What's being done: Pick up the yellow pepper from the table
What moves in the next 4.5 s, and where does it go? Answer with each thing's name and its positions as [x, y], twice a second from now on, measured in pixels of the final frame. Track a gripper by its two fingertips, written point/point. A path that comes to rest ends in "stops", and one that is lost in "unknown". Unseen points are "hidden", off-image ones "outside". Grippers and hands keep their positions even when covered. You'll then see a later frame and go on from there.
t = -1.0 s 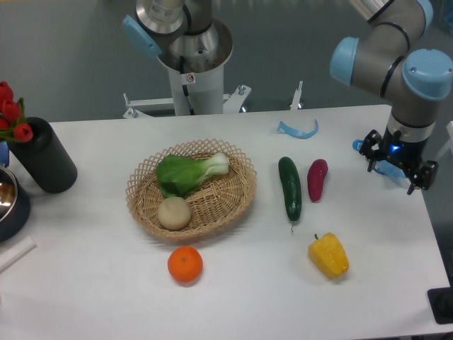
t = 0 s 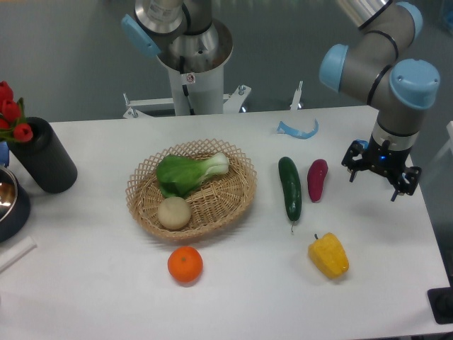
yellow pepper: [328, 256] [328, 256] [328, 256] [328, 256] [328, 256] [328, 256] [329, 256] [331, 254] [340, 244] [362, 224]
gripper: [391, 198]/[353, 181] [390, 201]/[348, 192] [388, 229]/[347, 233] [379, 245]/[342, 259] [371, 258]/[338, 278] [363, 258]/[331, 278] [355, 260]/[323, 279] [347, 267]/[335, 274] [353, 259]/[346, 262] [370, 244]/[364, 245]

